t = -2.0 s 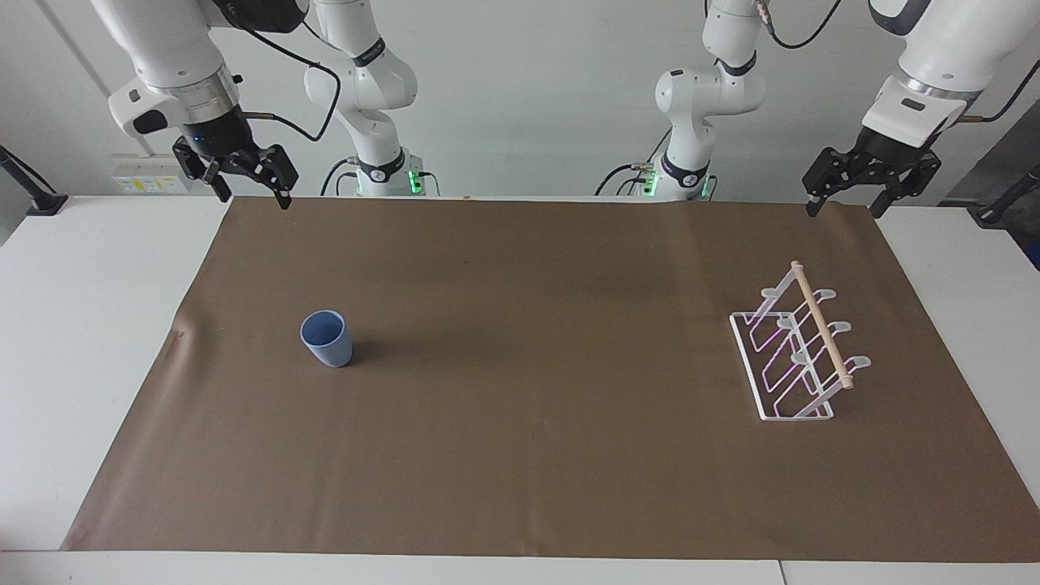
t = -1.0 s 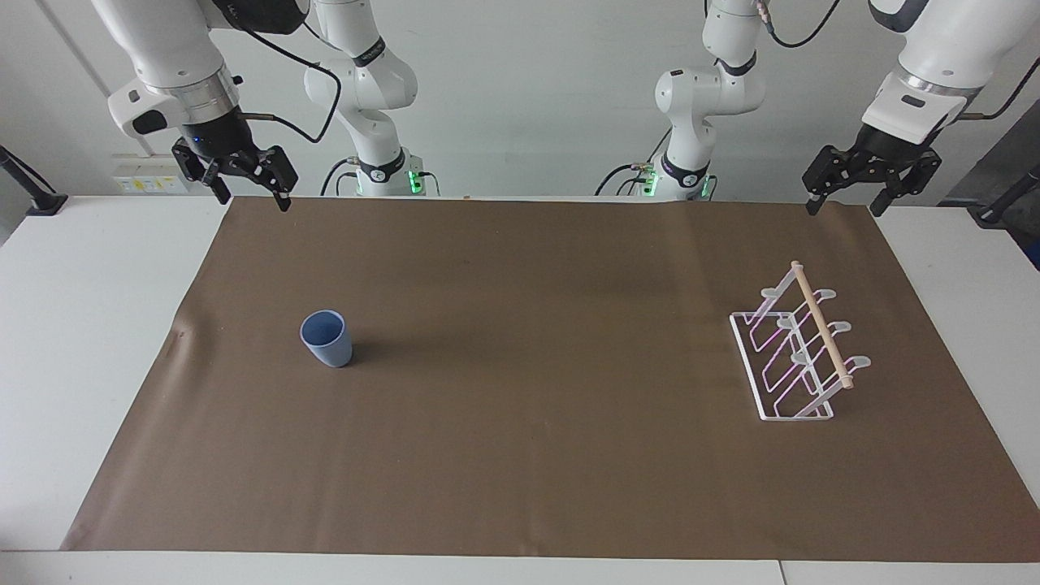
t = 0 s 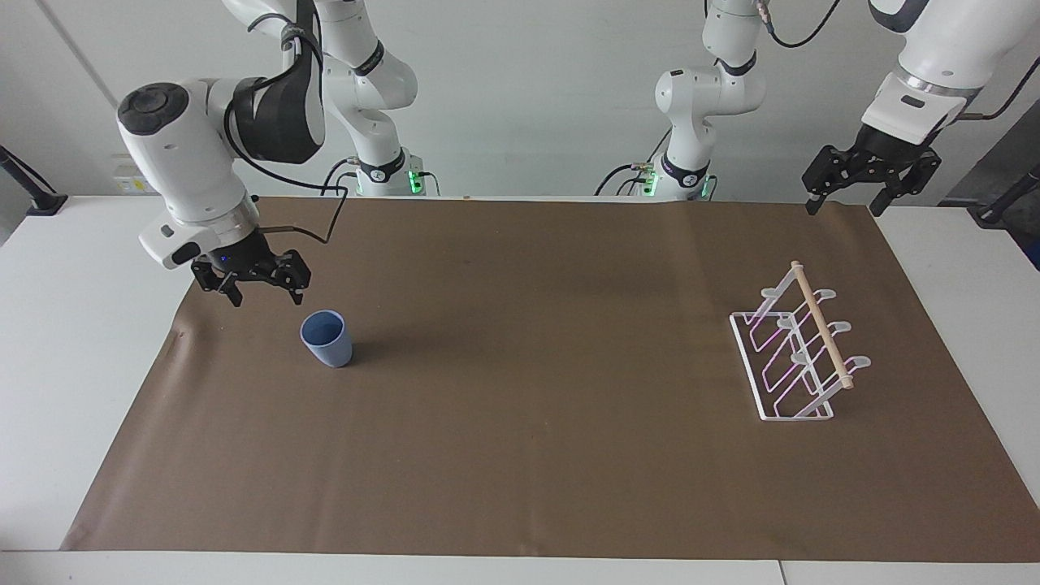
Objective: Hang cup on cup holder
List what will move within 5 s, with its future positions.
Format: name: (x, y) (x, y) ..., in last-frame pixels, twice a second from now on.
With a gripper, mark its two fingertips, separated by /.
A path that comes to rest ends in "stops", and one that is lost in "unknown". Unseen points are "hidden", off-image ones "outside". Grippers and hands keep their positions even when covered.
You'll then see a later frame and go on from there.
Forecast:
blue cup: (327, 338) (327, 338) (327, 338) (327, 338) (325, 338) (331, 333) (362, 312) (410, 283) (452, 242) (471, 218) (499, 218)
robot's right gripper: (240, 300)/(297, 298) (267, 331)/(318, 323) (270, 343)/(320, 335) (273, 341)/(321, 334) (292, 342)/(309, 339) (306, 338)/(309, 337) (335, 316)/(338, 315) (388, 293)/(390, 292) (431, 254)/(432, 252) (453, 233)/(454, 230) (488, 233)/(488, 231)

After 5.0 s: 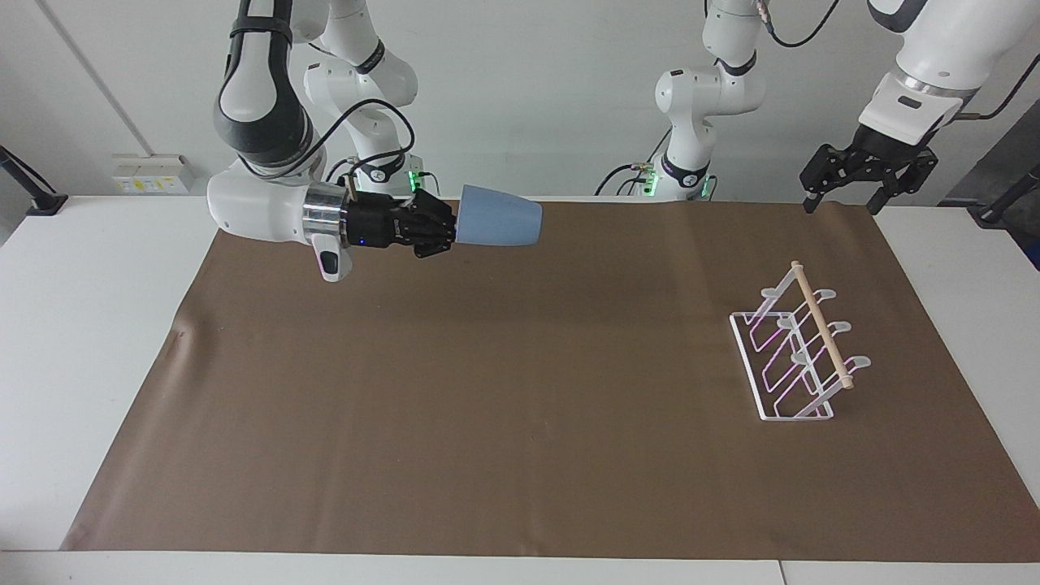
blue cup: (497, 218) (538, 216) (539, 218) (541, 216) (544, 216) stops
robot's left gripper: (812, 208)/(872, 209) (786, 203)/(843, 207) (737, 195)/(779, 196) (700, 189)/(718, 182) (670, 193)/(671, 175) (643, 205)/(633, 175) (608, 227)/(596, 186) (589, 232)/(576, 187) (581, 233)/(567, 188) (572, 238)/(557, 194) (571, 240)/(555, 196)
robot's right gripper: (484, 233)/(485, 231) (520, 231)/(521, 229) (521, 233)/(521, 230) (523, 232)/(523, 230) stops

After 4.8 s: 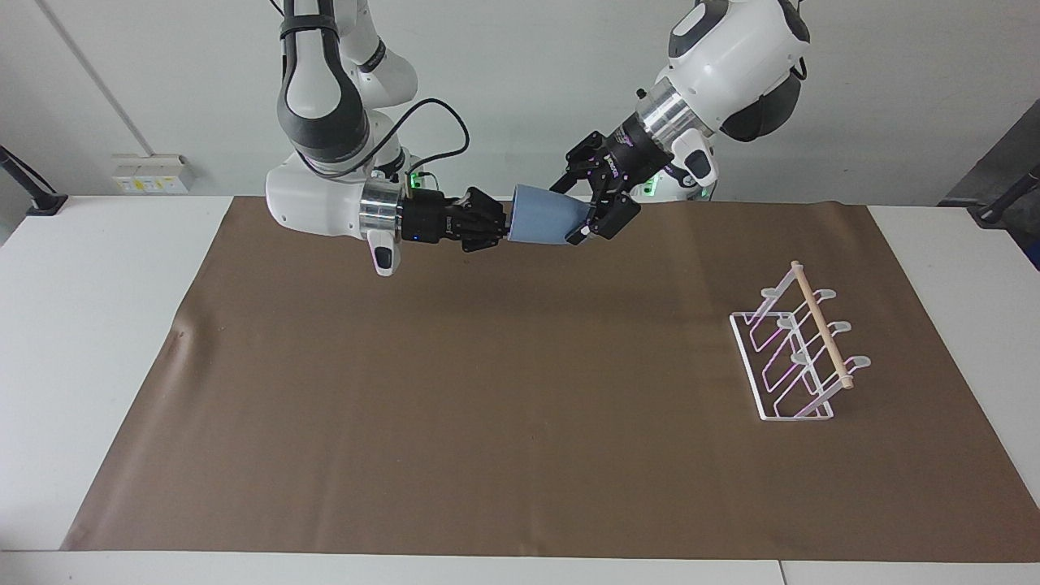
blue cup: (549, 216) (549, 216) (548, 216) (546, 216) (543, 216) (545, 217) (556, 218) (586, 218) (632, 229) (705, 248) (784, 271)
robot's left gripper: (572, 239)/(556, 196) (567, 242)/(551, 198) (565, 244)/(551, 208) (565, 245)/(551, 209) (560, 243)/(547, 208) (561, 244)/(548, 209) (571, 244)/(559, 210) (606, 242)/(594, 208) (650, 253)/(641, 222) (724, 265)/(717, 237) (815, 285)/(810, 256)
robot's right gripper: (530, 230)/(531, 228) (530, 230)/(531, 228) (529, 231)/(530, 229) (529, 231)/(530, 230) (528, 236)/(533, 220) (511, 248)/(525, 218) (489, 255)/(508, 224) (445, 269)/(468, 239) (387, 286)/(426, 260) (345, 289)/(399, 273) (293, 267)/(354, 255)

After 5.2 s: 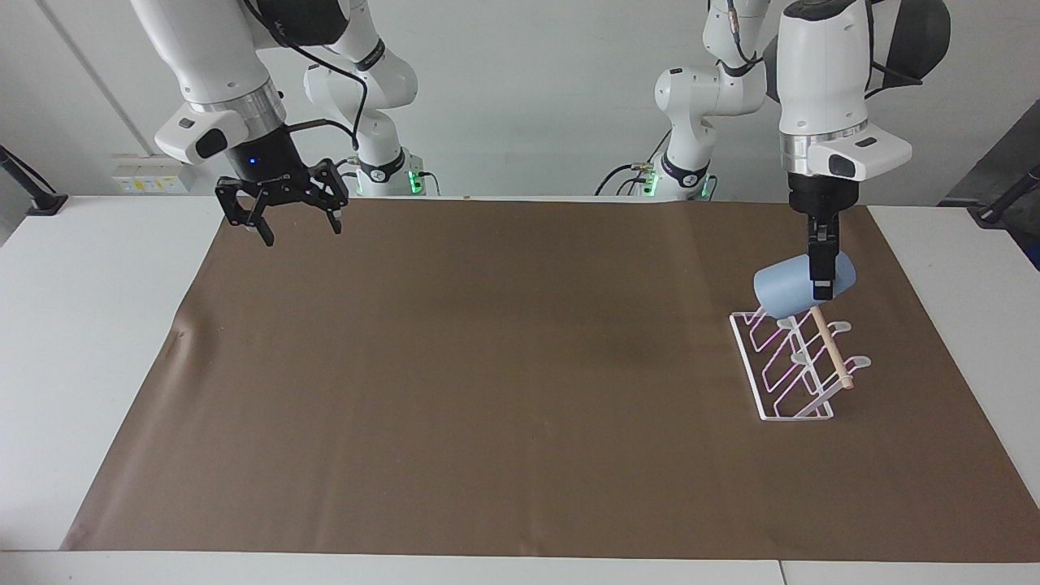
blue cup: (803, 284) (841, 310) (827, 338) (814, 351) (802, 357) (796, 361) (789, 369) (780, 374) stops
robot's left gripper: (827, 296)/(828, 270) (857, 323)/(873, 298) (840, 351)/(858, 324) (828, 365)/(845, 339) (811, 370)/(831, 345) (803, 376)/(824, 352) (802, 376)/(824, 352) (798, 377)/(826, 347) (801, 374)/(828, 345) (792, 351)/(815, 322) (789, 314)/(820, 286)
robot's right gripper: (274, 242)/(336, 231) (245, 202)/(309, 198) (222, 201)/(282, 202) (220, 200)/(278, 202) (208, 206)/(263, 211) (198, 217)/(253, 222) (227, 214)/(283, 220) (228, 211)/(285, 216) (228, 208)/(285, 213) (227, 208)/(284, 214) (214, 206)/(268, 213)

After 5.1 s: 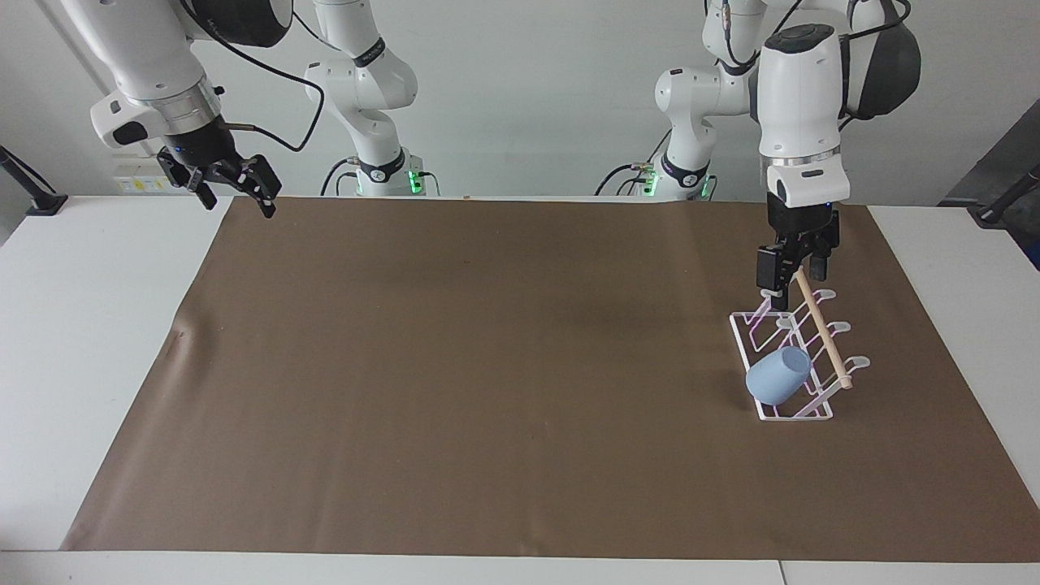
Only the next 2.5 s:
robot's left gripper: (784, 306)/(819, 280) (769, 263)/(820, 248) (775, 235)/(831, 229) (797, 206)/(854, 206) (814, 193)/(874, 198) (811, 194)/(871, 199)

